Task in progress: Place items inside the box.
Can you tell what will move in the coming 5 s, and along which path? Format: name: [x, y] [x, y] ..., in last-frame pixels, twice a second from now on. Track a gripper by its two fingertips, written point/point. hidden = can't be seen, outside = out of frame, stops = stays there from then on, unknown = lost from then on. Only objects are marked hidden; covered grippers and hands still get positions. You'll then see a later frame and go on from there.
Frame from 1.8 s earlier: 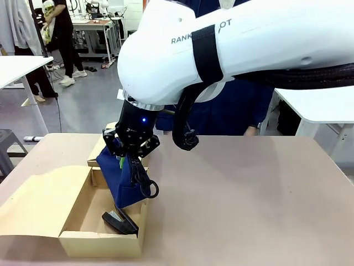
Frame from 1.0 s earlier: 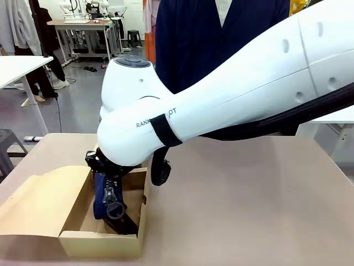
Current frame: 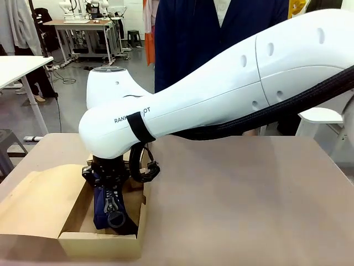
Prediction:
navy blue zippered pencil case: [108, 198] [104, 196] [104, 201] [99, 195] [107, 205] [108, 211] [105, 215] stops
cardboard box with hinged lid: [82, 211] [78, 216] [79, 223] stops
black stapler: [121, 223] [121, 223] [121, 229] [121, 231] [121, 231] hidden hidden hidden hidden hidden hidden
robot's right gripper: [109, 194]/[107, 195] [104, 191]/[101, 191] [103, 193]/[100, 193] [99, 187]/[96, 187] [104, 199]/[101, 200] [108, 208]/[106, 209] [109, 204]/[97, 206] [130, 182]/[102, 180] [186, 182]/[155, 168] [219, 151]/[197, 124] [347, 156]/[342, 114]

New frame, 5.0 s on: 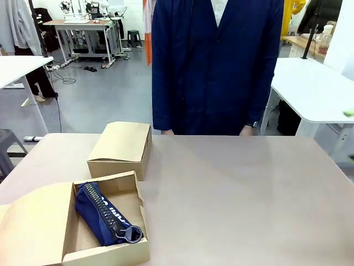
robot's left gripper: outside outside outside outside outside [8, 145]/[8, 121] [10, 147]/[10, 123] outside outside outside/[1, 190] [3, 217]/[16, 191]
robot's right gripper: [347, 156]/[342, 114] outside/[352, 148] outside stops

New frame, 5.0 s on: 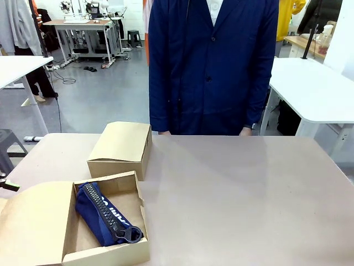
cardboard box with hinged lid: [79, 223] [77, 221] [87, 219] [97, 216] [103, 215] stops
robot's left gripper: [3, 217]/[16, 191] [4, 199]/[15, 174] [2, 175]/[12, 147] [30, 147]/[38, 119] [82, 149]/[89, 121] [91, 163]/[100, 136] [95, 169]/[104, 142] [101, 186]/[114, 159] [106, 196]/[119, 170] [101, 188]/[114, 162] [55, 143]/[64, 127]

